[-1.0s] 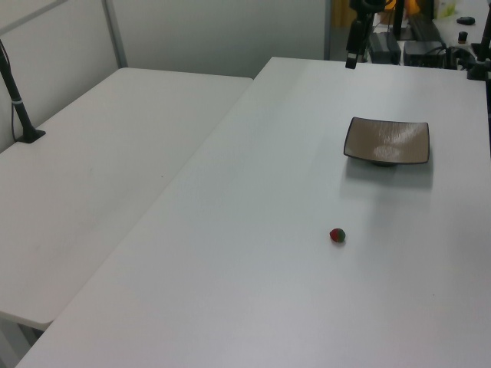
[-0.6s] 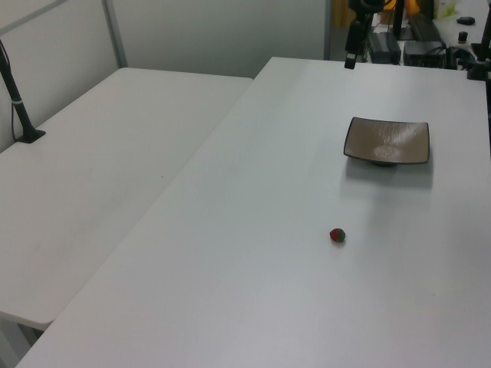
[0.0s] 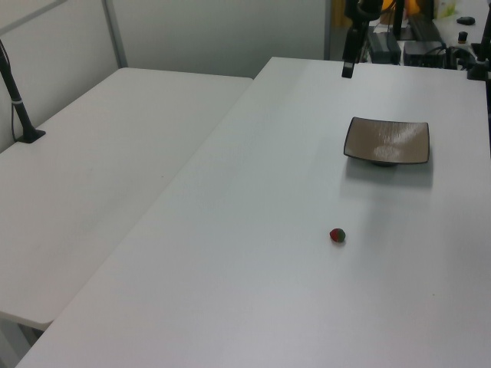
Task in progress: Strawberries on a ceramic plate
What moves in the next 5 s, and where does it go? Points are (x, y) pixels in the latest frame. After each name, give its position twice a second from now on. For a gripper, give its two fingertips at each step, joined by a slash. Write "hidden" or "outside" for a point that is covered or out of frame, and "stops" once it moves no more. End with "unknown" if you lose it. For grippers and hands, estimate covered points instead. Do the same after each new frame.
red strawberry: (338, 235) (338, 235) (338, 235) (338, 235) (338, 235) (338, 235) (339, 233) (339, 225) (333, 190) (347, 130) (365, 91)
gripper: (354, 64)/(347, 78) (348, 93)/(345, 109) (347, 127)/(346, 146) (347, 156)/(350, 176) (349, 186)/(353, 208) (346, 211)/(345, 235) (341, 224)/(339, 247) (338, 230)/(337, 238) (327, 190)/(326, 198) (345, 132)/(346, 138) (363, 89)/(365, 94)

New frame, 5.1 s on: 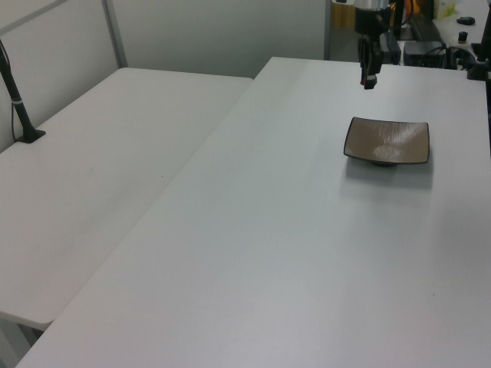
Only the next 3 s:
red strawberry: (369, 81) (377, 101) (383, 129) (382, 142) (379, 147) stops
gripper: (365, 85)/(368, 90) (375, 104)/(378, 109) (385, 135)/(388, 140) (380, 143)/(382, 149) (368, 111)/(371, 128) (367, 57)/(365, 70) (367, 53)/(361, 64)

